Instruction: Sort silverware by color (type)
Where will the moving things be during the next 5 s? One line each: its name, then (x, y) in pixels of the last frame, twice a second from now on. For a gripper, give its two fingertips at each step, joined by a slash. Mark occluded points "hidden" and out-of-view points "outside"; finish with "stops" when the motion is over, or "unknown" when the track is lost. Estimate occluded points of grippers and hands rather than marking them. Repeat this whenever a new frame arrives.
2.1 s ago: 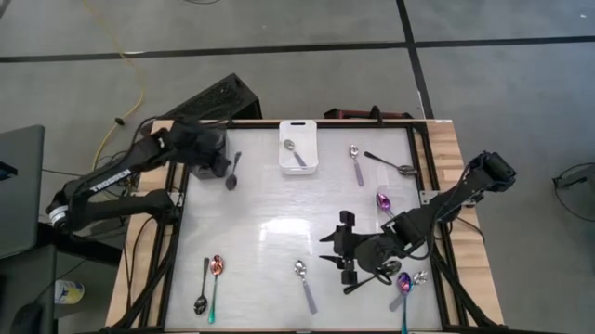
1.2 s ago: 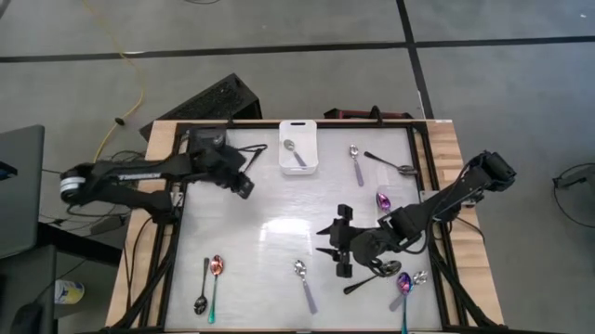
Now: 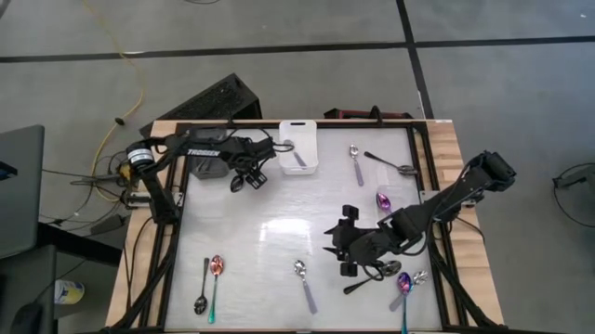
black spoon: (244, 172) (246, 173) (263, 194) (278, 212) (283, 218) (285, 220) (286, 215) (287, 202) (289, 188) (287, 184) (284, 181)
robot's left gripper: (242, 165)/(250, 175) (244, 175)/(246, 177) (250, 171)/(250, 171) (277, 219)/(277, 220) (280, 222)/(280, 222) (281, 225)/(281, 225) (284, 222)/(284, 224) (286, 186)/(287, 194) (270, 180)/(271, 188) (287, 178)/(288, 187) (281, 171)/(281, 179)
robot's right gripper: (324, 248)/(325, 233) (324, 250)/(325, 235) (325, 256)/(326, 241) (311, 238)/(309, 224) (308, 226)/(307, 213) (308, 219)/(307, 208) (308, 220)/(308, 219) (311, 249)/(311, 249) (317, 197)/(317, 196) (299, 185)/(299, 184) (297, 185)/(297, 184)

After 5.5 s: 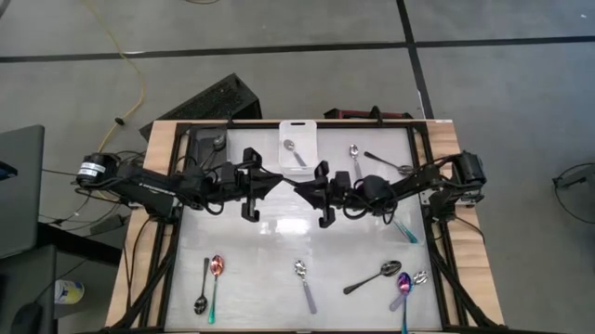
black spoon: (282, 179) (233, 147) (209, 133) (211, 148) (210, 152) stops
robot's left gripper: (281, 175)/(281, 175) (262, 160)/(262, 160) (213, 149)/(213, 149) (204, 154)/(204, 154) (202, 158)/(202, 158) (199, 144)/(203, 147) (243, 143)/(246, 147) (289, 199)/(289, 205) (282, 204)/(282, 209) (267, 197)/(266, 203) (262, 199)/(262, 205)
robot's right gripper: (295, 188)/(294, 184) (290, 207)/(290, 192) (292, 221)/(291, 206) (294, 232)/(292, 216) (296, 231)/(294, 216) (295, 228)/(294, 213) (331, 212)/(334, 198) (352, 168)/(362, 160) (354, 164)/(364, 157) (348, 161)/(358, 155) (348, 163)/(353, 160)

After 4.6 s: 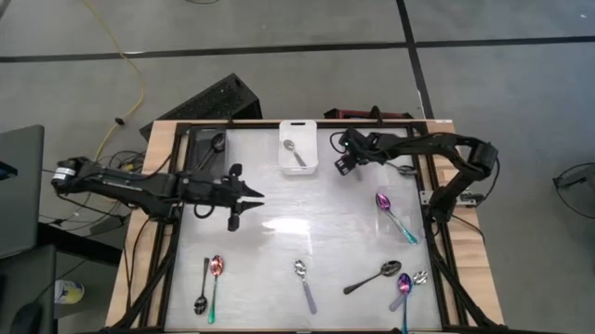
silver spoon with lavender handle: (357, 165) (354, 164) (341, 157) (326, 149) (310, 142) (298, 144) stops
robot's left gripper: (264, 197)/(264, 202) (262, 200)/(262, 206) (262, 202)/(262, 208) (262, 202)/(262, 208) (263, 201)/(263, 207) (262, 204)/(262, 210) (262, 204)/(262, 210) (262, 205)/(262, 211) (256, 224)/(256, 228) (229, 258)/(230, 260) (270, 285)/(270, 288)
robot's right gripper: (346, 160)/(356, 154) (350, 163)/(352, 162) (351, 151)/(351, 151) (335, 142)/(335, 142) (302, 138)/(302, 138) (294, 141)/(295, 141) (295, 136)/(300, 134) (307, 169)/(310, 162) (327, 255)/(325, 241) (332, 269)/(329, 255) (363, 306)/(361, 291)

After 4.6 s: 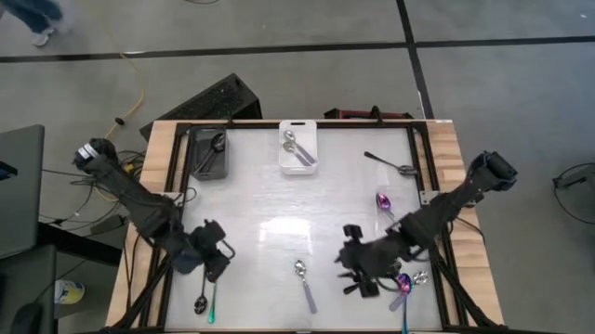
iridescent spoon: (404, 300) hidden hidden (404, 300) (404, 300) hidden hidden hidden hidden (396, 215) (396, 217)
robot's left gripper: (230, 260)/(231, 262) (284, 292)/(283, 295) (317, 293)/(316, 296) (318, 290)/(317, 293) (317, 290)/(316, 293) (315, 289)/(314, 292) (315, 288)/(314, 291) (315, 288)/(313, 291) (313, 289)/(312, 292) stops
robot's right gripper: (339, 278)/(336, 264) (368, 310)/(366, 294) (400, 313)/(407, 304) (410, 309)/(419, 302) (403, 307)/(412, 302) (402, 303)/(407, 301) (397, 282)/(397, 282) (389, 248)/(389, 248) (393, 204)/(393, 204) (395, 207)/(395, 207) (395, 210)/(397, 208)

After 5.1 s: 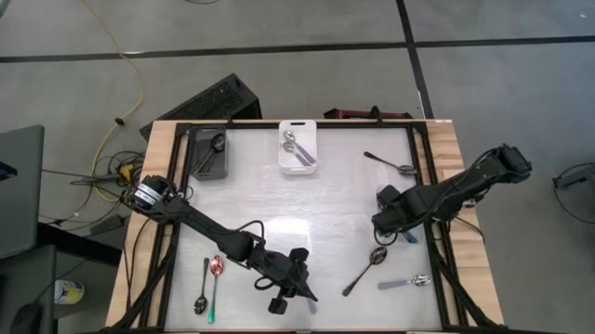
black spoon: (391, 164) (391, 164) (391, 164) (391, 164) (391, 164) (388, 167) (378, 174) (375, 177) (375, 177) (375, 177) (370, 169)
robot's left gripper: (311, 293)/(310, 296) (310, 293)/(309, 296) (312, 287)/(311, 290) (314, 285)/(314, 288) (311, 285)/(310, 288) (310, 283)/(309, 286) (310, 283)/(309, 286) (310, 283)/(309, 286) (307, 292)/(306, 295) (308, 288)/(307, 291) (312, 278)/(311, 281)
robot's right gripper: (396, 211)/(399, 208) (391, 215)/(397, 207) (364, 253)/(366, 244) (373, 195)/(378, 187) (385, 164)/(389, 158) (383, 167)/(386, 161) (379, 170)/(379, 170) (365, 175)/(365, 174) (371, 176)/(374, 168) (372, 180)/(375, 170) (369, 172)/(369, 172)

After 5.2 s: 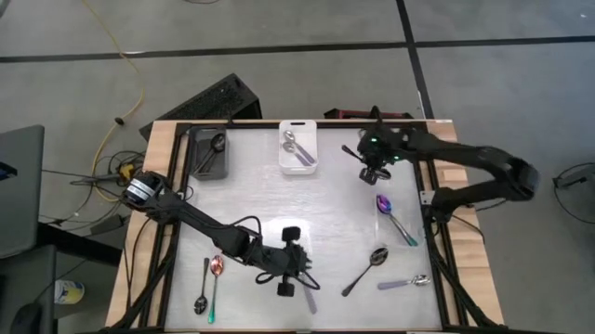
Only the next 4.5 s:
black spoon: (367, 163) (361, 208) (344, 245) (322, 259) (318, 256) (319, 254) (320, 253) (323, 252) (327, 252) (331, 251)
robot's left gripper: (313, 264)/(312, 267) (318, 249)/(318, 252) (309, 264)/(310, 265) (305, 264)/(306, 264) (299, 265)/(301, 266) (294, 273)/(296, 274) (292, 274)/(294, 275) (299, 263)/(300, 264) (316, 251)/(316, 253) (320, 271)/(320, 272)
robot's right gripper: (361, 162)/(361, 161) (339, 202)/(339, 202) (337, 255)/(337, 254) (318, 263)/(317, 262) (312, 260)/(312, 260) (310, 262)/(310, 262) (315, 256)/(315, 255) (326, 256)/(325, 255) stops

